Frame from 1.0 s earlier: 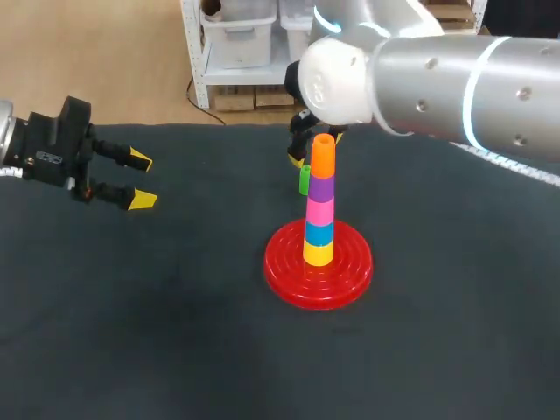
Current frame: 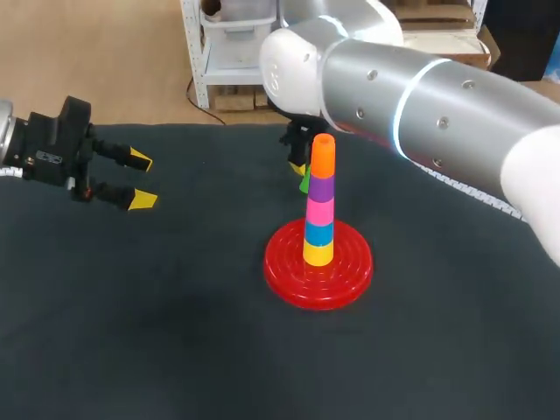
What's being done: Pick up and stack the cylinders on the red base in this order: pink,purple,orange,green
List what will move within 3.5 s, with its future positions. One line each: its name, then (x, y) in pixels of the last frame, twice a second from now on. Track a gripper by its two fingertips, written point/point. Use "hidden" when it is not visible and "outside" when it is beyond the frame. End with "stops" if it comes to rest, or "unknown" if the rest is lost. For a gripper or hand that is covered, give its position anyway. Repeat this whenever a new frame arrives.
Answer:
green cylinder: (309, 178) (308, 180) (308, 181) (308, 168) (316, 126) (334, 87) (336, 105) (333, 123)
robot's right gripper: (301, 173)/(312, 164) (298, 173)/(310, 164) (300, 175)/(312, 166) (299, 169)/(307, 163) (308, 111)/(315, 104) (330, 72)/(334, 64) (333, 97)/(333, 88) (328, 115)/(327, 105)

